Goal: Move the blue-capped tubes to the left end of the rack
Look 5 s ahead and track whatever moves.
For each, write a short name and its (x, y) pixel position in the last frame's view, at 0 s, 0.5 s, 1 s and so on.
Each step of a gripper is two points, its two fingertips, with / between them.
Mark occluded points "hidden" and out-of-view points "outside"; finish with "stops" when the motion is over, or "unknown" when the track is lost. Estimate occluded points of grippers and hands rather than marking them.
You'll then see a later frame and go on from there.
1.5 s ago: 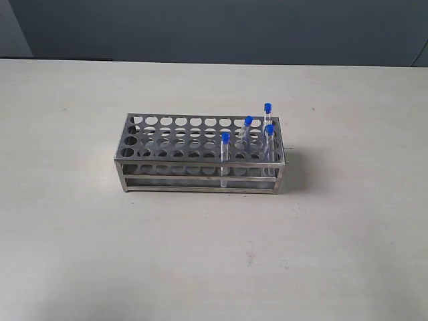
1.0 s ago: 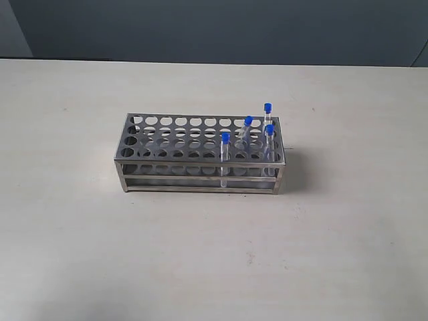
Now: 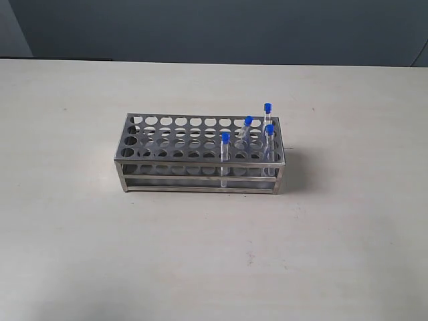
blue-capped test tube: (270, 150) (270, 150) (270, 150) (270, 150) (270, 150) (270, 150) (270, 150) (270, 150) (270, 150) (271, 149) (273, 140)
robot's right gripper: outside outside outside outside outside outside outside (374, 82)/(374, 82) (252, 117)/(271, 108) (256, 134)/(266, 129) (259, 130)/(264, 127)

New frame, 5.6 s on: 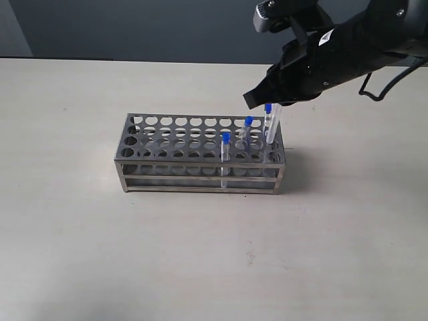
blue-capped test tube: (274, 118) (229, 94) (150, 85) (139, 100) (136, 115) (137, 124) (138, 129) stops
robot's right gripper: (261, 96)/(267, 94) (216, 68)/(222, 65) (130, 69)/(135, 64) (115, 88)/(120, 84) (116, 105)/(120, 102) (108, 121)/(125, 110) (100, 94)/(119, 84) (161, 92)/(179, 80) (201, 137)/(219, 124) (209, 149)/(226, 136) (217, 149)/(225, 143)

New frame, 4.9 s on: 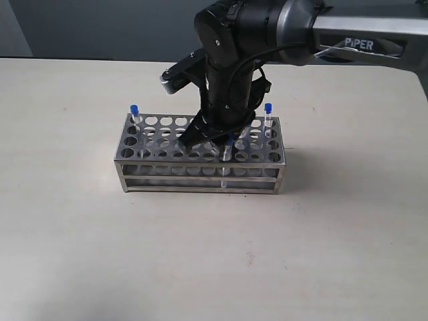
blue-capped test tube: (227, 160) (225, 162) (225, 162) (225, 162) (225, 162) (225, 161) (209, 141) (167, 93) (138, 102) (140, 118) (136, 124)
robot's right gripper: (214, 153)/(229, 140) (223, 143)/(223, 143) (214, 130)/(231, 118) (212, 138)/(231, 125) (220, 150)/(240, 139) (218, 157)/(229, 151) (221, 133)/(230, 129) (161, 85)/(169, 80) (132, 95)/(140, 91) (136, 110)/(143, 106) (125, 116)/(132, 112)

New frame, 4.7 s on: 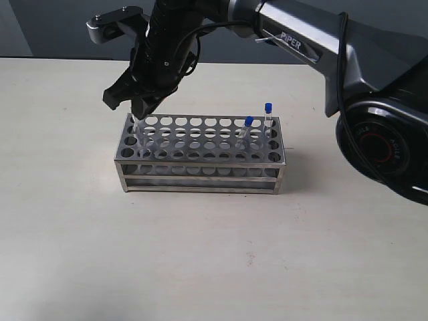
blue-capped test tube: (139, 125) (134, 124) (130, 123) (131, 124) (133, 134) (133, 138) stops
blue-capped test tube: (243, 136) (243, 136) (243, 136) (243, 136) (243, 136) (243, 136) (243, 136) (243, 136) (242, 135) (242, 126) (227, 108)
robot's right gripper: (135, 116)/(143, 112) (121, 113)/(128, 109) (119, 117)/(126, 114) (118, 118)/(125, 115) (114, 129)/(129, 122) (108, 120)/(128, 112) (206, 114)/(224, 100) (235, 126)/(254, 115) (239, 131)/(254, 123) (239, 118)/(246, 114) (232, 86)/(241, 83)

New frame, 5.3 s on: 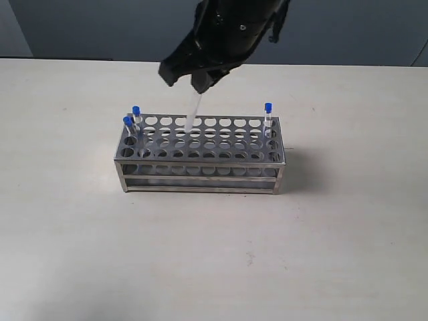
blue-capped test tube: (195, 106) (147, 116) (130, 127) (135, 137) (133, 144) (132, 150) stops
robot's right gripper: (193, 87)/(201, 82) (116, 93)/(125, 87) (127, 105)/(134, 99) (129, 125)/(136, 119) (118, 139)/(125, 134) (113, 129)/(134, 113) (224, 95)/(245, 83) (254, 100)/(275, 90) (269, 122)/(271, 121) (258, 125)/(274, 117) (257, 117)/(264, 114)

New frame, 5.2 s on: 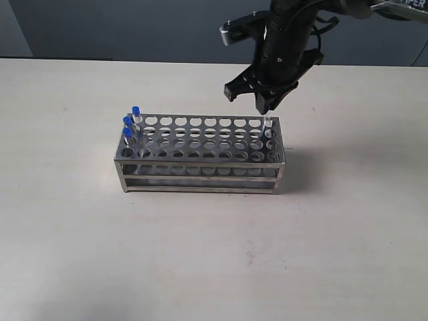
blue-capped test tube: (265, 121) (261, 96) (206, 101) (149, 129) (132, 142) (130, 149) (129, 157) (130, 161) stops
robot's right gripper: (258, 114)/(265, 111) (258, 80)/(266, 77) (208, 75)/(216, 71) (133, 123)/(141, 118) (109, 110)/(117, 105) (121, 137)/(128, 131) (112, 140)/(119, 134) (117, 166)/(132, 154) (119, 143)/(141, 127) (183, 32)/(185, 31) (249, 13)/(249, 13)

